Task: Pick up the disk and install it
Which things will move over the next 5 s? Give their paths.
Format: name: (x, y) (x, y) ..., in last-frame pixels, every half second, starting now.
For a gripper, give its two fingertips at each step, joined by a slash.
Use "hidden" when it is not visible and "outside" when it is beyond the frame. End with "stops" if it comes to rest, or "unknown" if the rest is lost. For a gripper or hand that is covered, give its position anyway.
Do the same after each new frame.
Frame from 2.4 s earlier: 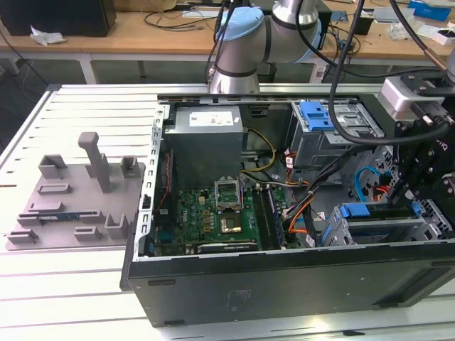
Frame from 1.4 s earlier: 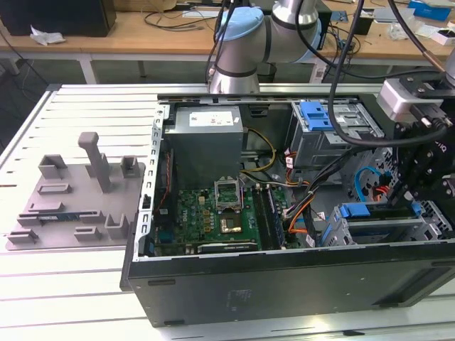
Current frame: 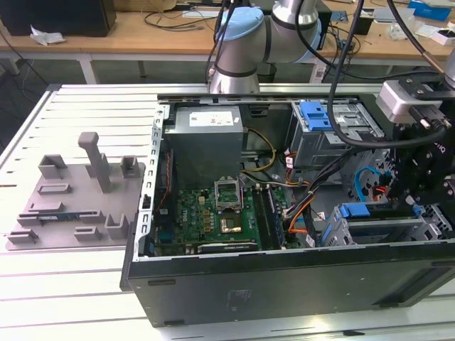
gripper: (395, 197)/(399, 204) (395, 186)/(406, 204) (403, 175)/(415, 192) (409, 170)/(424, 186) (410, 170)/(424, 186) (410, 170)/(424, 186) (410, 170)/(424, 186) (404, 161)/(418, 176) (400, 159)/(413, 173) (393, 159)/(406, 173) (386, 163)/(399, 177)

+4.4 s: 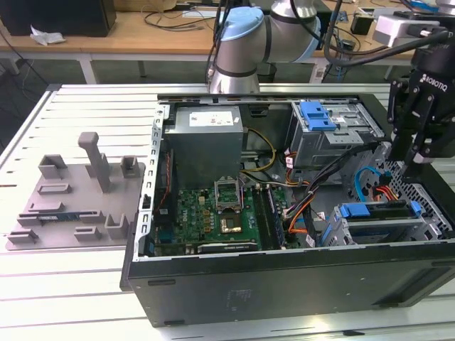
gripper: (394, 159)/(408, 173) (387, 162)/(400, 176) (386, 164)/(398, 178) (385, 166)/(398, 179) (383, 167)/(395, 181) (381, 170)/(393, 183) (381, 171)/(393, 185) (381, 172)/(392, 186) (380, 174)/(391, 187) (383, 180)/(385, 183) (382, 180)/(384, 183)

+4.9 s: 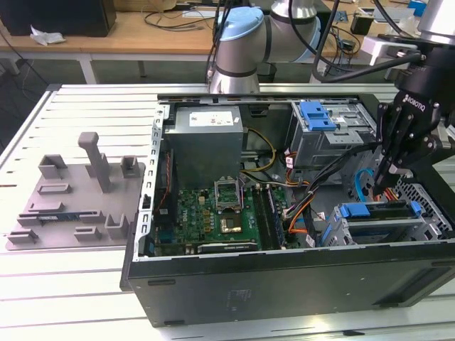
gripper: (382, 180)/(384, 183) (381, 181)/(383, 183) (381, 181)/(383, 183) (381, 181)/(383, 183) (383, 184)/(384, 186) (386, 190)/(388, 192) (390, 194)/(392, 197) (391, 194)/(393, 197) (392, 193)/(393, 197) (387, 195)/(389, 198) (387, 195)/(389, 199)

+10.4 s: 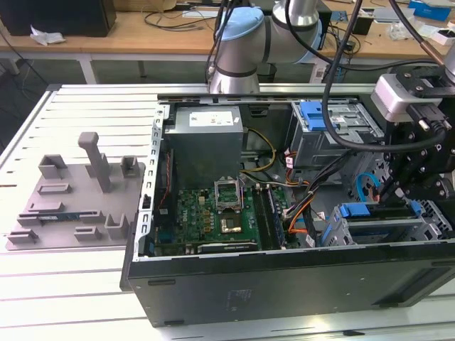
gripper: (387, 193)/(389, 197) (387, 194)/(389, 198) (387, 195)/(389, 198) (386, 196)/(388, 199) (386, 197)/(387, 200) (385, 198)/(386, 202) (384, 199)/(385, 203) (383, 199)/(385, 204) (383, 192)/(390, 206) (389, 179)/(398, 194) (392, 168)/(399, 178)

